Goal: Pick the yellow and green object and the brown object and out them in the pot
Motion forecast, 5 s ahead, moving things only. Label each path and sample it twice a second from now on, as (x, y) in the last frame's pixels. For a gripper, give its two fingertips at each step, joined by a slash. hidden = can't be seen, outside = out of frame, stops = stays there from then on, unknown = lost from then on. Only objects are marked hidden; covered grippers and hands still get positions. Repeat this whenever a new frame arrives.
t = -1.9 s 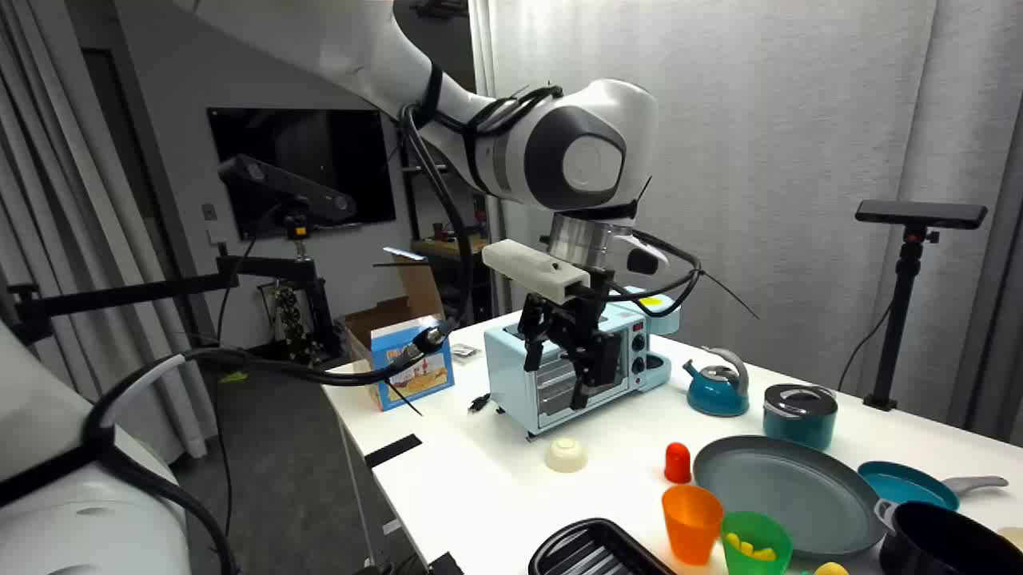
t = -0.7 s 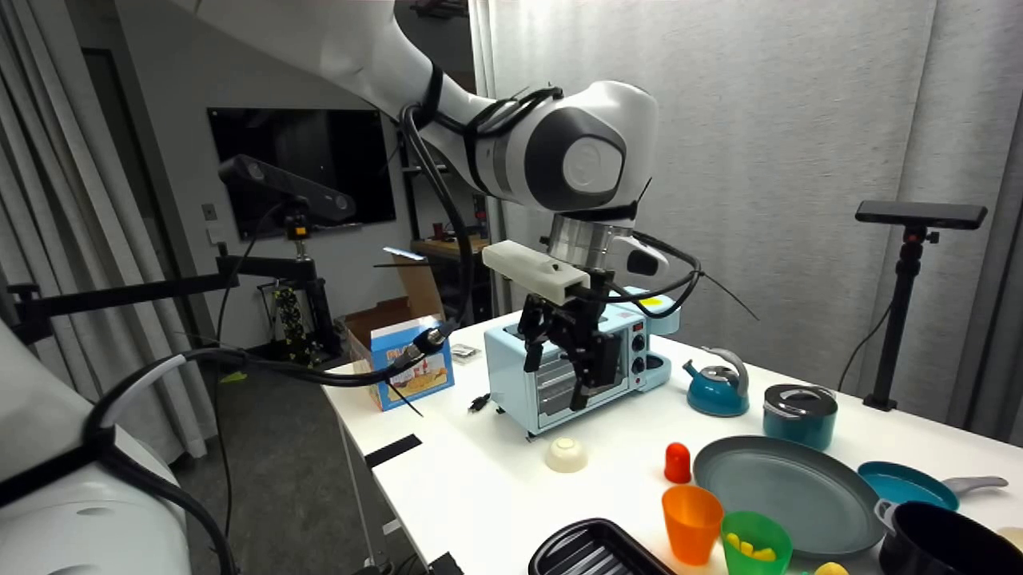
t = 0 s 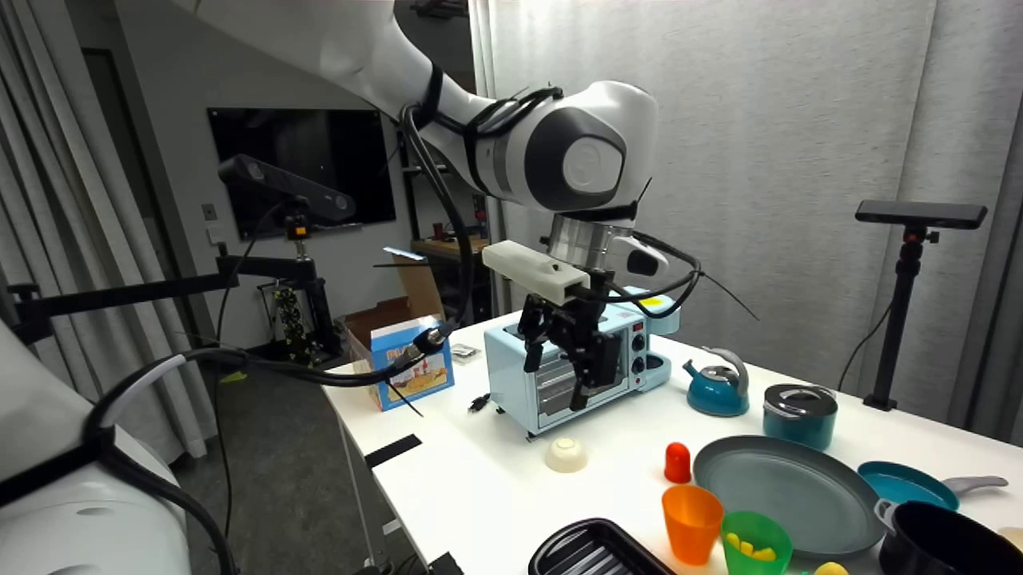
gripper: (578, 408)/(535, 374) (603, 398)/(558, 365) (661, 381)/(612, 345) (726, 375)/(670, 336) (788, 376)/(725, 334) (823, 387)/(758, 345) (844, 411)/(777, 366) (872, 448)/(802, 396) (880, 465)/(809, 410) (880, 464)/(809, 409) (873, 478)/(804, 422)

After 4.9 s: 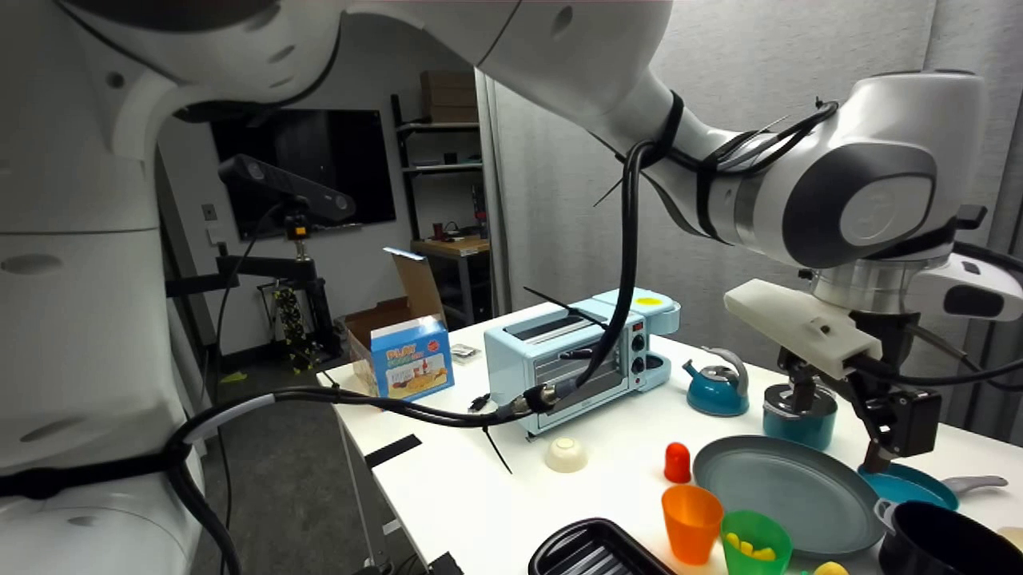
gripper: (875, 470)/(805, 415) (868, 504)/(801, 445) (889, 545)/(814, 482) (896, 565)/(818, 503) outside/(812, 523) outside/(807, 534) outside/(809, 546) outside/(809, 551) outside/(811, 545) outside/(778, 535) outside/(798, 526)

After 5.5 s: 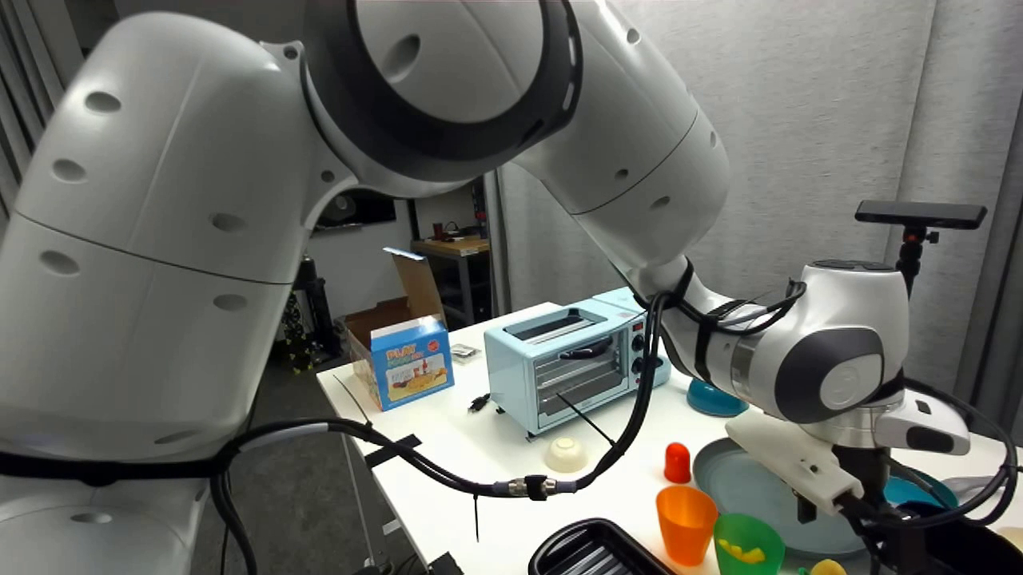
yellow and green toy corn: (826, 572) (826, 572) (826, 572) (826, 572) (827, 572) (830, 573) (830, 573) (852, 514) (882, 430) (893, 447) (940, 465)
gripper: outside/(809, 524) outside/(806, 537) outside/(812, 550) outside/(811, 558) outside/(811, 560) outside outside (886, 525)/(850, 500) (918, 442)/(880, 421) (924, 460)/(888, 439) (979, 468)/(939, 446)

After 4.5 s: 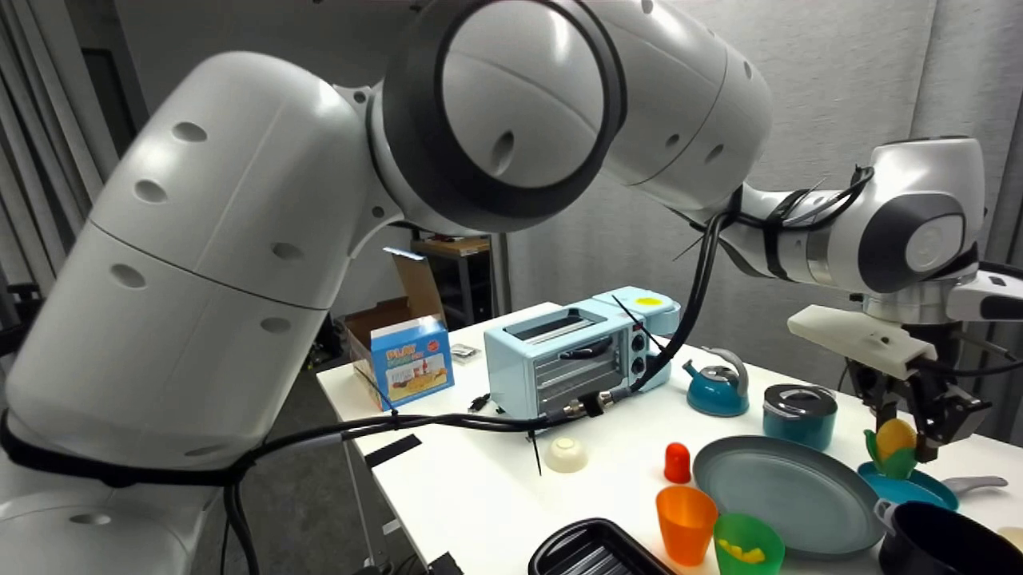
yellow and green toy corn: (893, 449) (943, 466) (982, 487) (979, 525) (964, 567) (964, 567) (964, 567) (964, 567) (964, 567) hidden hidden
gripper: (927, 460)/(891, 439) (982, 470)/(942, 447) outside/(986, 477) outside/(973, 497) outside/(955, 488) outside/(946, 485) outside/(947, 473) outside/(929, 505) outside/(905, 553) outside outside

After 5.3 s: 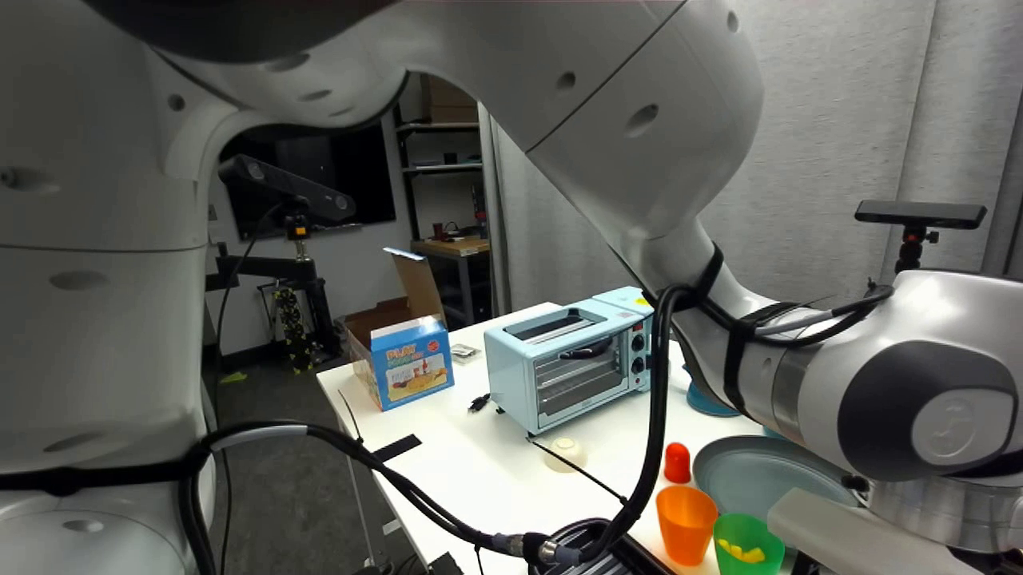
small brown box: hidden hidden hidden hidden hidden hidden hidden hidden (882, 570) (876, 536) (887, 502)
gripper: outside outside outside outside outside outside outside outside outside outside/(854, 540) (898, 508)/(847, 481)

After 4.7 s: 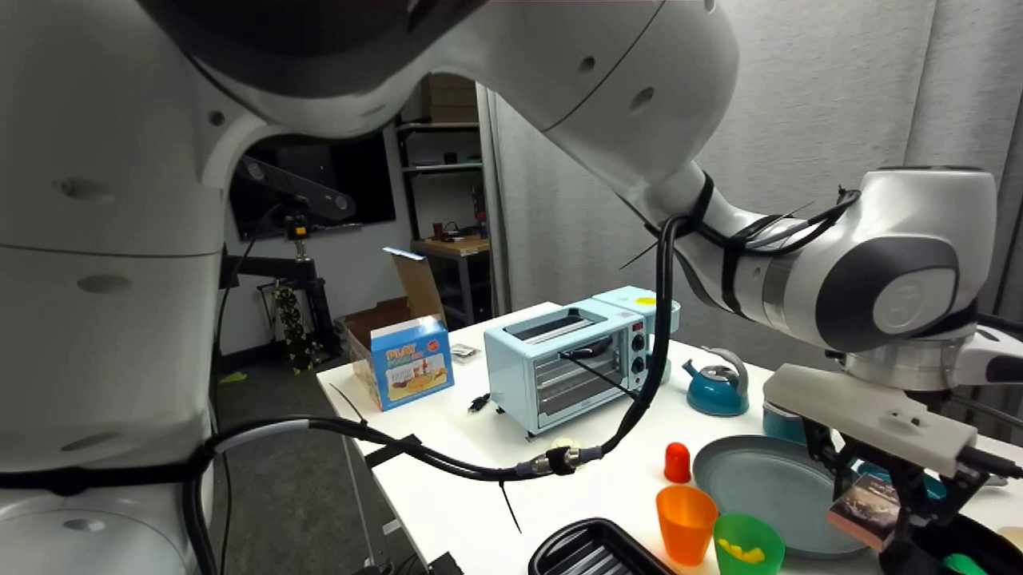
small brown box: (871, 510) (901, 496) (930, 482) (949, 473) hidden hidden hidden hidden hidden hidden hidden
gripper: (903, 536)/(847, 505) (914, 494)/(863, 468) (959, 483)/(907, 458) (997, 509)/(942, 481) outside/(946, 489) outside/(944, 481) outside/(944, 472) outside/(951, 489) outside/(938, 520) outside/(890, 546) outside/(854, 569)

